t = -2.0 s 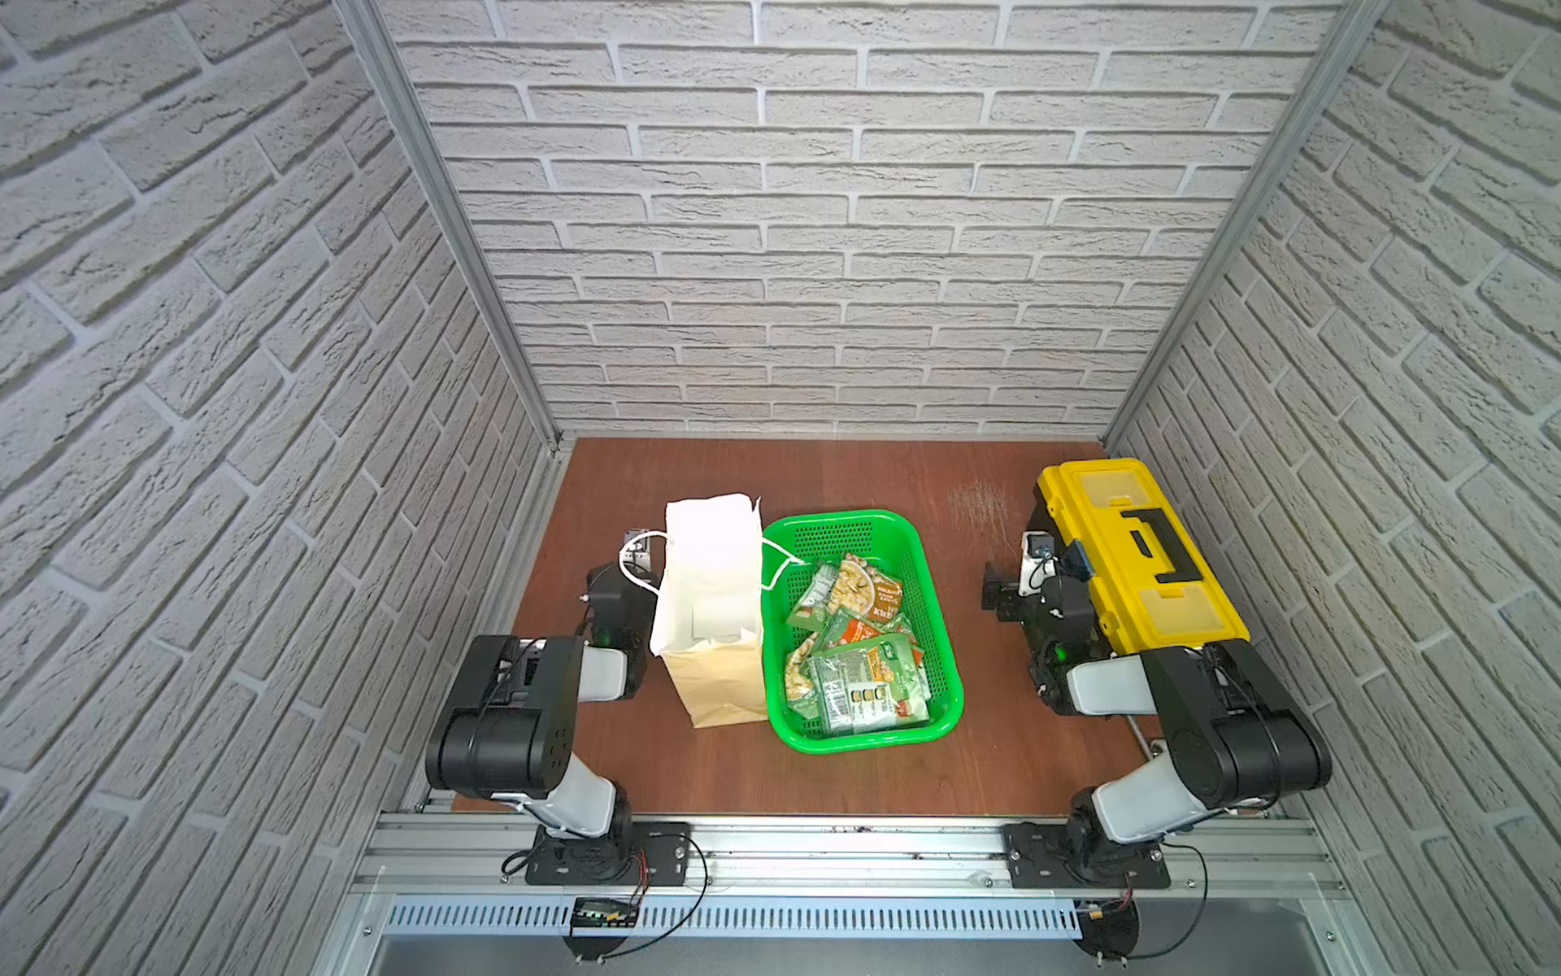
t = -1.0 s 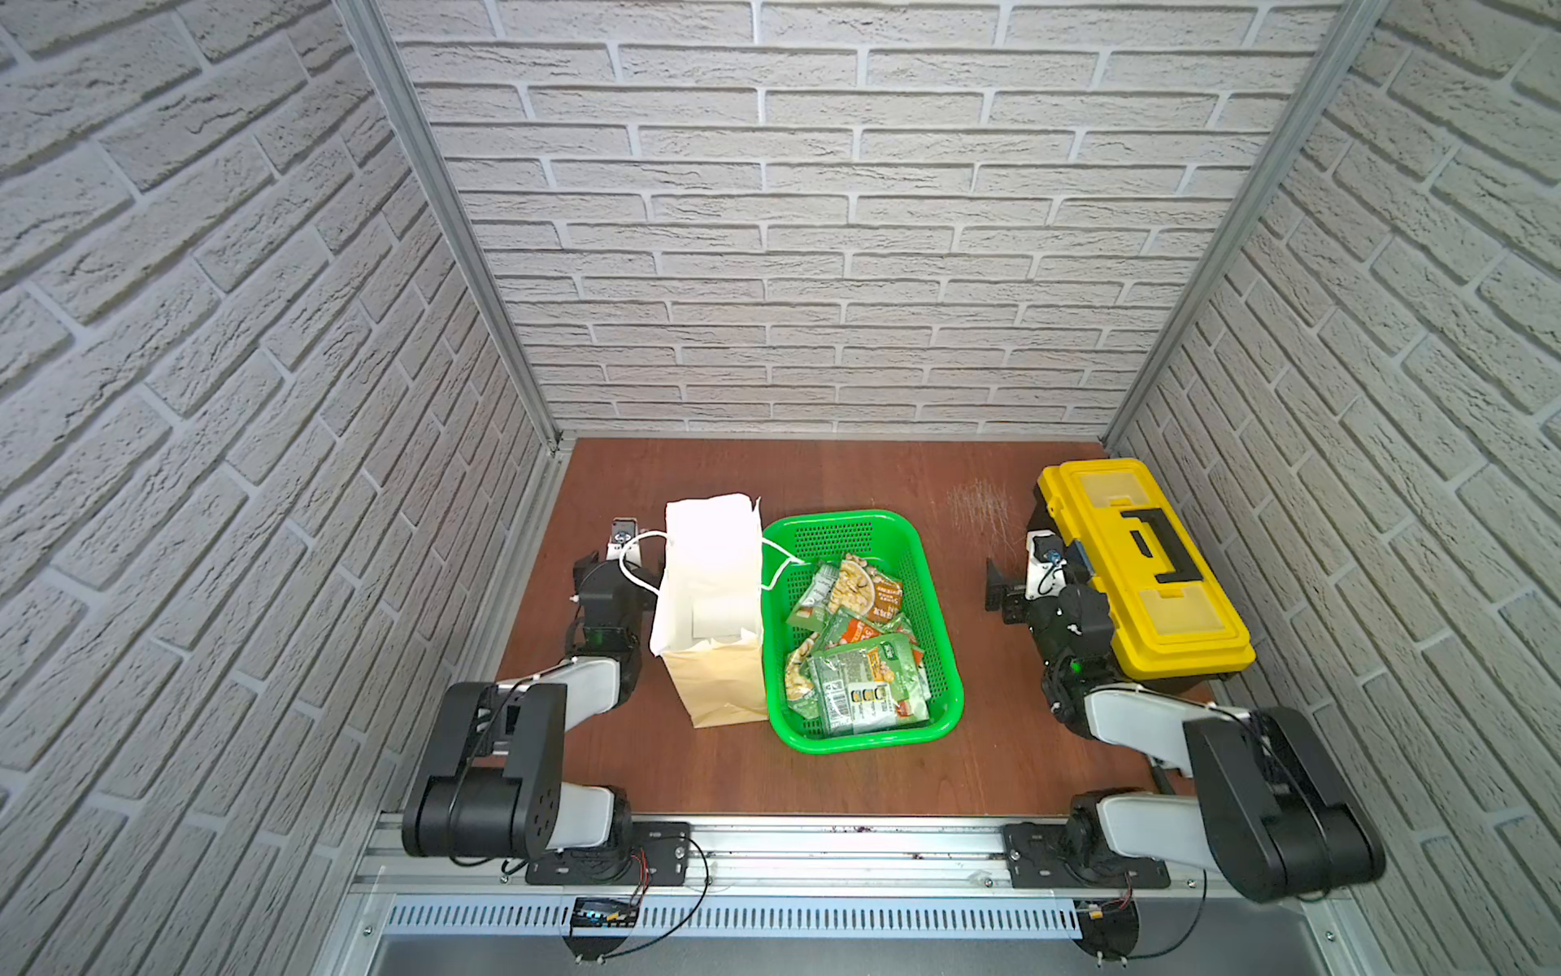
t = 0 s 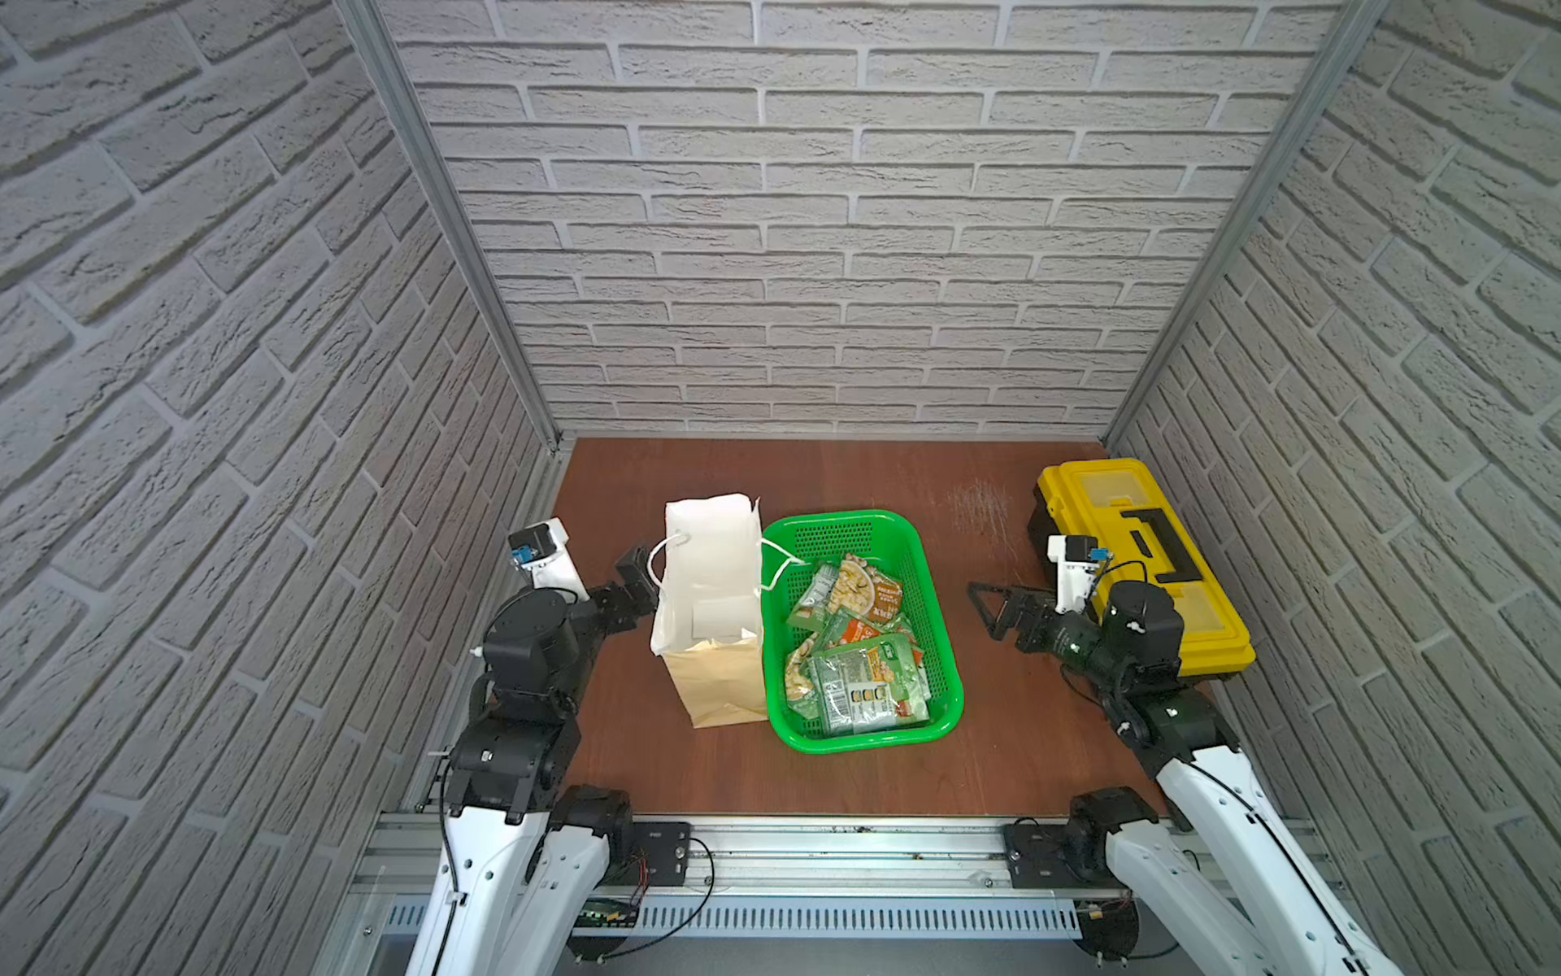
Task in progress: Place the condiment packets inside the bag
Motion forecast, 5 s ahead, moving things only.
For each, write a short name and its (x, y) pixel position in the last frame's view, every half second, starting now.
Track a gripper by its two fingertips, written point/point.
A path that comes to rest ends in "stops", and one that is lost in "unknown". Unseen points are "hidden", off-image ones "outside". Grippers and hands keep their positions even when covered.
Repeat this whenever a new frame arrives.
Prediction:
robot's left gripper: (574, 564)/(642, 546) (575, 594)/(638, 573) (631, 561)/(697, 556) (646, 543)/(726, 562) (620, 561)/(699, 581) (578, 555)/(665, 570) (688, 534)/(760, 563) (642, 565)/(705, 580) (611, 582)/(662, 590) (619, 585)/(666, 591) (627, 571)/(636, 572)
robot's right gripper: (968, 587)/(1008, 590) (930, 626)/(972, 628) (849, 587)/(885, 565) (746, 560)/(766, 543) (714, 573)/(732, 559) (753, 567)/(778, 552) (736, 555)/(762, 542) (752, 574)/(781, 561) (737, 573)/(768, 560) (754, 564)/(779, 551) (775, 548)/(779, 546)

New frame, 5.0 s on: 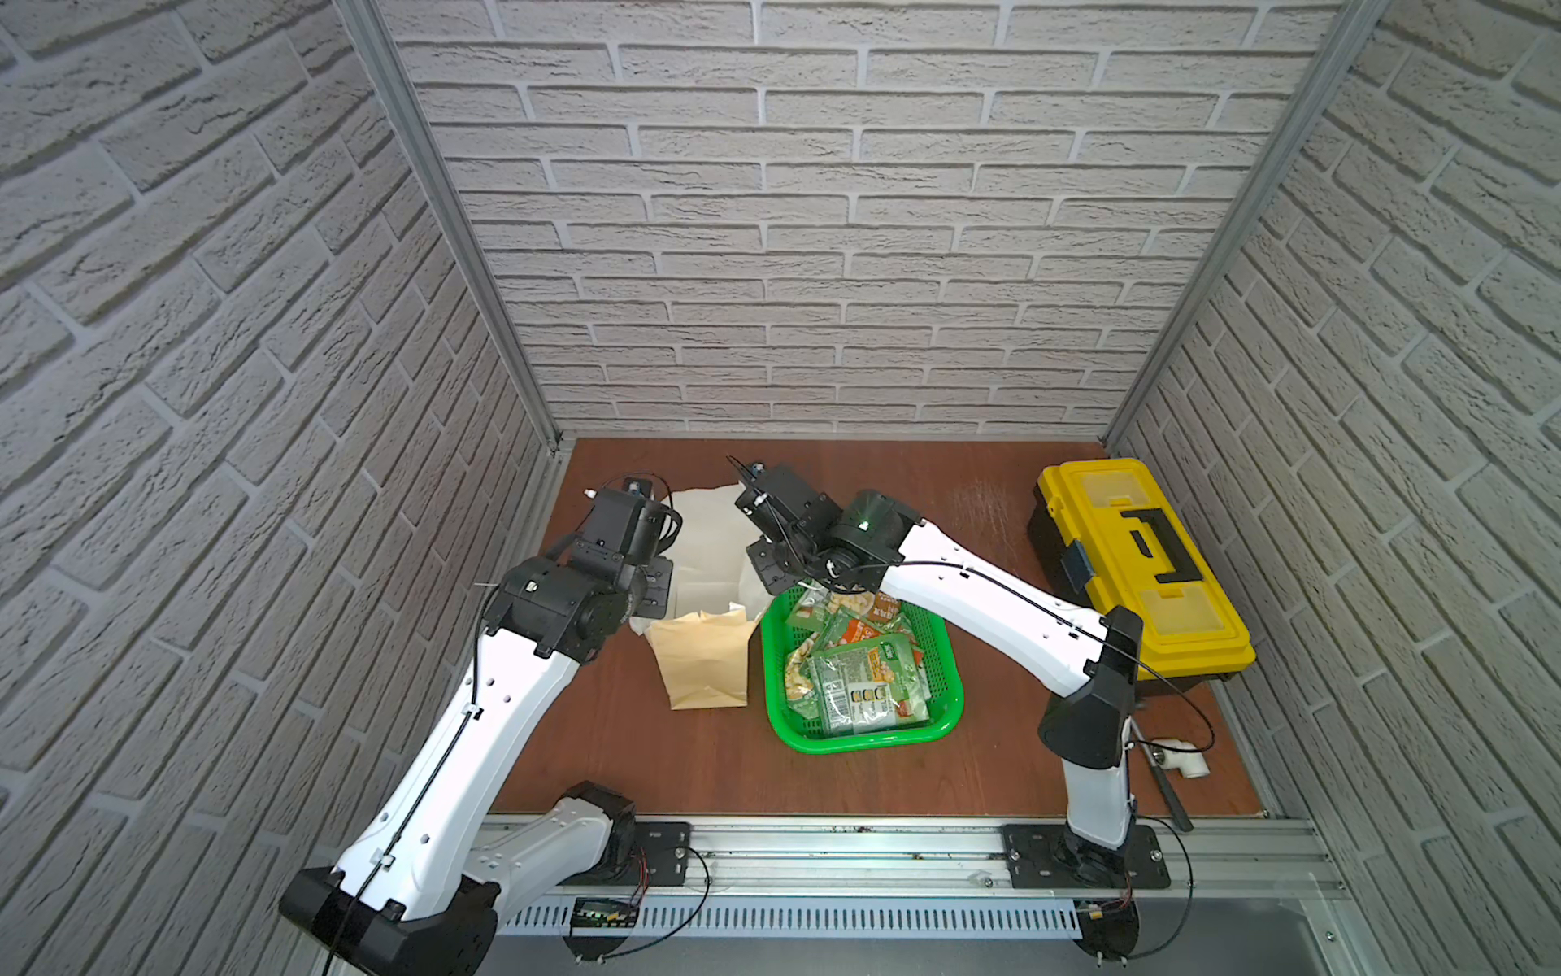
robot's left gripper: (628, 573)/(637, 574) (621, 563)/(628, 563) (636, 558)/(642, 559) (645, 559)/(650, 559) (647, 561)/(659, 560) (653, 561)/(664, 561) (656, 560)/(667, 559) (654, 557)/(669, 555) (664, 560)/(678, 558) stops
robot's right gripper: (775, 548)/(778, 547) (779, 534)/(782, 532) (781, 536)/(784, 534) (787, 531)/(791, 529) (783, 529)/(793, 524) (795, 519)/(828, 505) (836, 518)/(869, 504) (893, 561)/(929, 550) (903, 604)/(943, 598) (885, 639)/(921, 632) (882, 665)/(911, 655)

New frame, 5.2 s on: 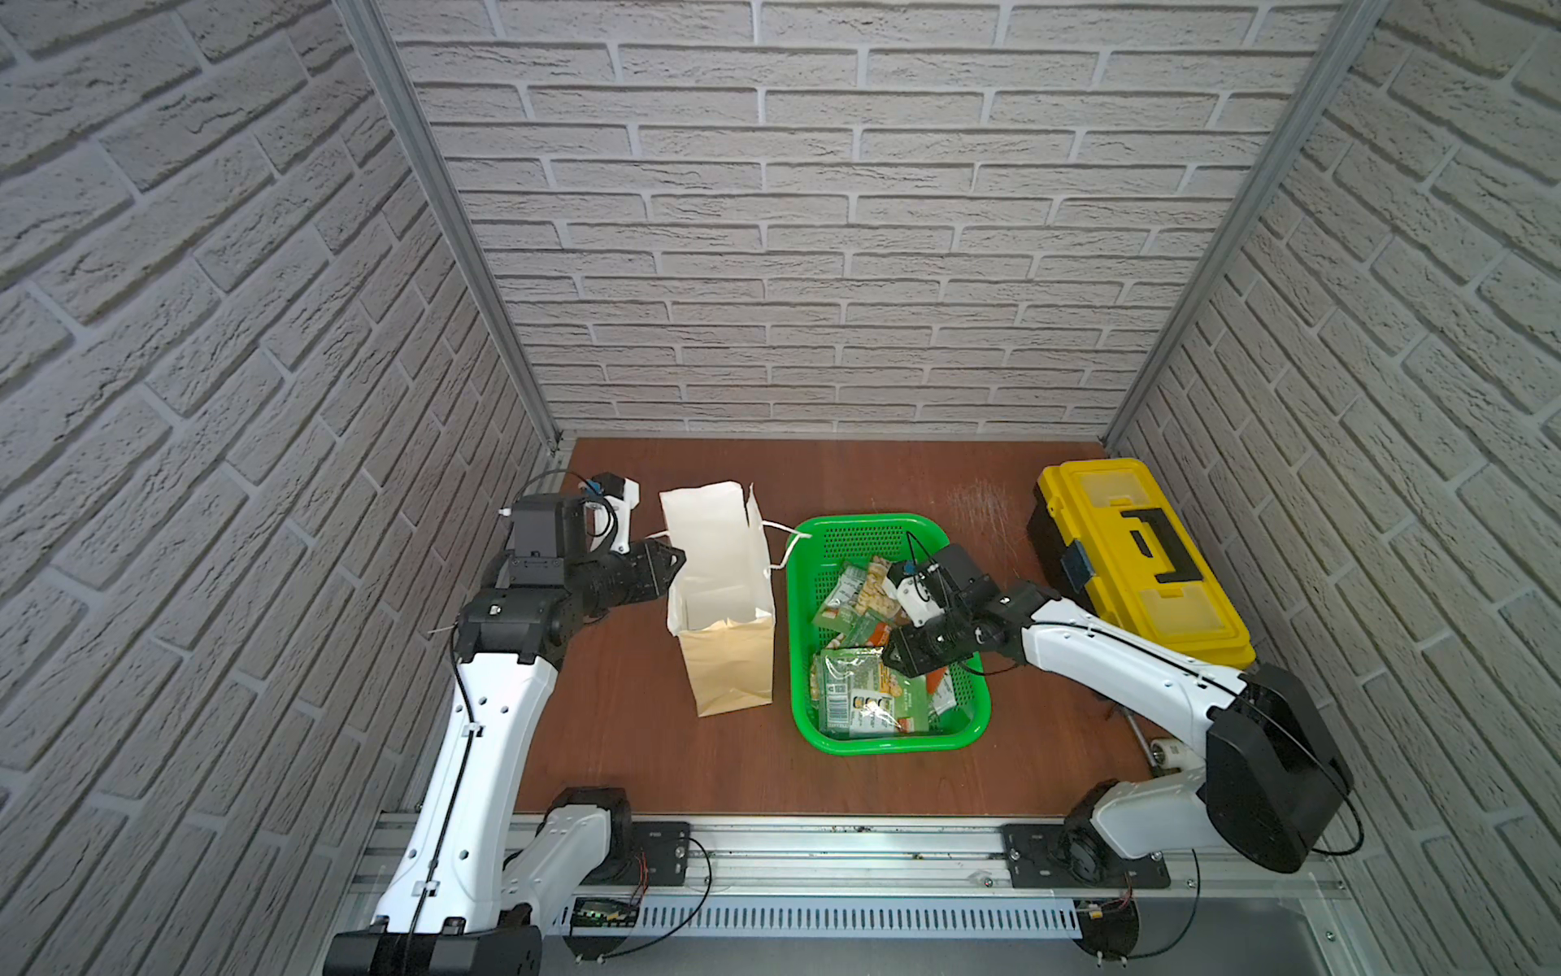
large green and yellow packet: (876, 691) (876, 691) (898, 598) (826, 548) (747, 542) (715, 566) (708, 596) (702, 620) stops
robot's left gripper: (671, 559)/(683, 557) (671, 559)/(683, 557) (671, 560)/(683, 557) (670, 566)/(683, 563) (667, 565)/(680, 562) (667, 567)/(679, 564) (667, 568)/(679, 565) (658, 572)/(678, 568) (636, 587)/(669, 579) stops
robot's right gripper: (884, 663)/(903, 656) (882, 676)/(883, 676) (905, 588)/(906, 587) (844, 527)/(845, 526) (727, 517)/(728, 516) (696, 561)/(702, 558) (704, 539)/(734, 523) (823, 552)/(857, 537) (862, 626)/(906, 616) (853, 650)/(895, 630) (865, 646)/(877, 639)

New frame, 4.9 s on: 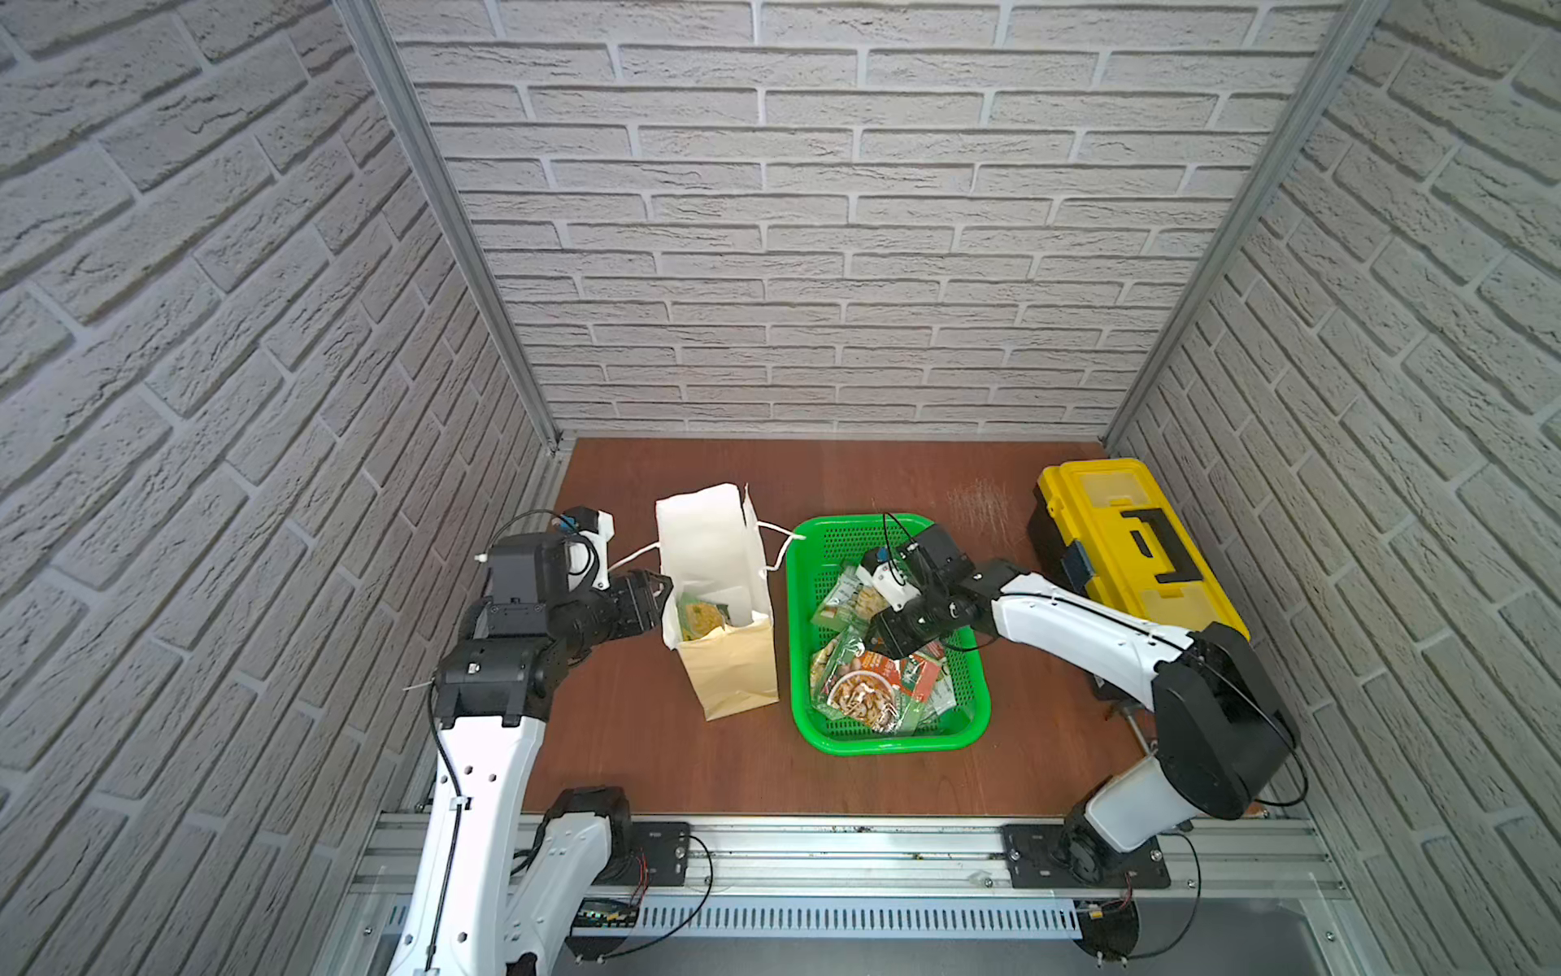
green and red packet: (881, 683) (884, 690) (888, 696) (885, 703) (883, 711) (880, 714) (866, 661) (822, 586) (689, 555) (705, 601) (707, 617)
robot's right gripper: (865, 647)/(881, 637) (855, 665)/(875, 651) (840, 676)/(863, 654) (852, 684)/(858, 677) (839, 718)/(863, 686) (851, 704)/(853, 701) (849, 632)/(852, 629) (802, 534)/(806, 530) (668, 517)/(672, 514) (667, 558)/(704, 531) (753, 556)/(805, 515)

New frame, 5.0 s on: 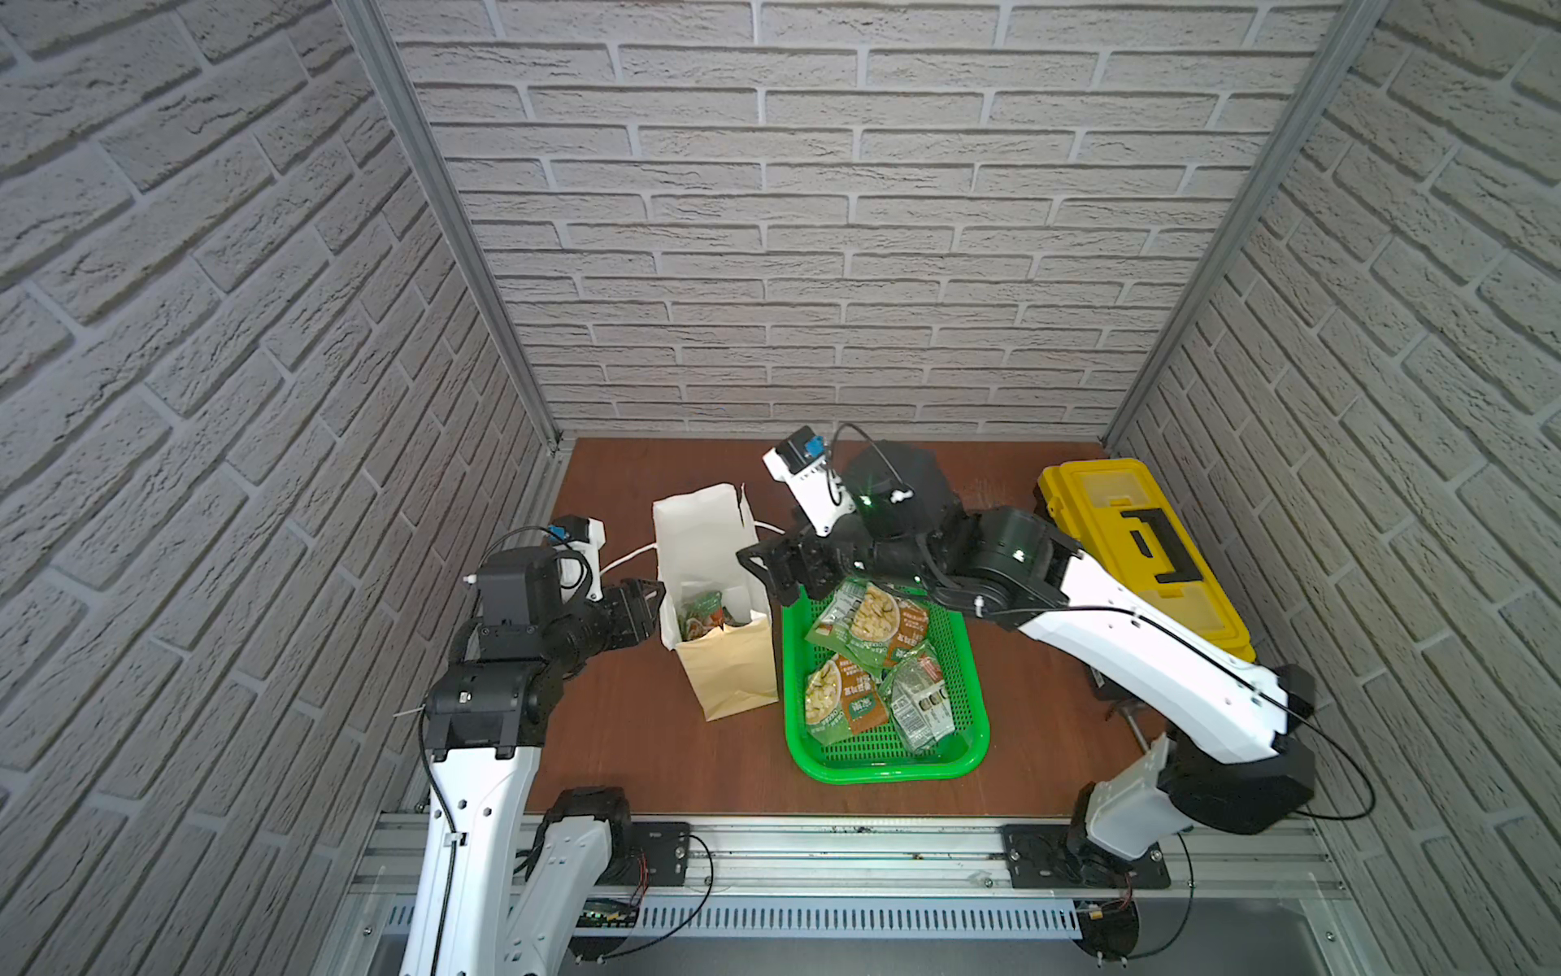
green and orange packet: (885, 630) (885, 634) (885, 637) (885, 635) (861, 595) (820, 530) (732, 506) (690, 561) (691, 606) stops
robot's right gripper: (741, 554)/(792, 513) (836, 584)/(896, 564) (841, 613)/(885, 602) (857, 617)/(885, 610) (879, 584)/(881, 584) (834, 525)/(836, 525) (741, 492)/(743, 491) (684, 549)/(686, 548) (692, 568)/(731, 541) (825, 591)/(871, 570) (807, 618)/(858, 603)

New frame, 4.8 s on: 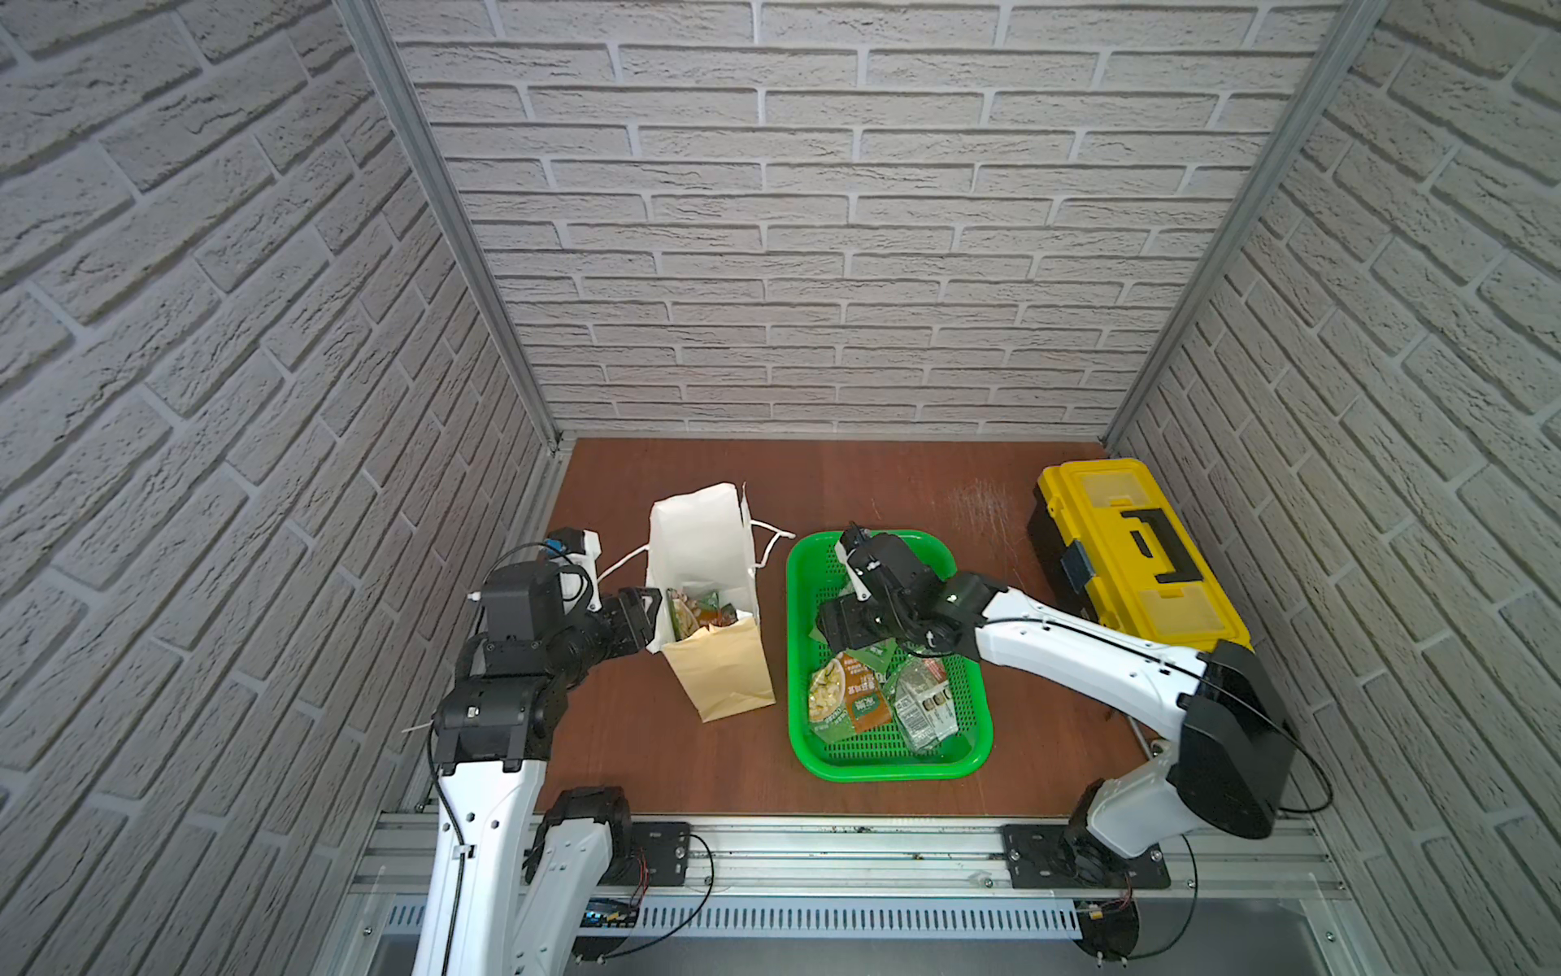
robot's left gripper: (624, 604)/(658, 595) (624, 604)/(658, 595) (626, 603)/(660, 593) (603, 588)/(666, 575) (550, 645)/(623, 623) (577, 703)/(637, 668) (586, 688)/(643, 654) (587, 686)/(644, 651) stops
robot's right gripper: (818, 622)/(867, 606) (810, 620)/(858, 605) (840, 613)/(847, 611) (847, 581)/(848, 581) (834, 615)/(874, 603) (838, 631)/(872, 620) (875, 612)/(877, 612) (865, 604)/(880, 600) (822, 623)/(866, 607) (854, 616)/(855, 616) (863, 582)/(865, 582)

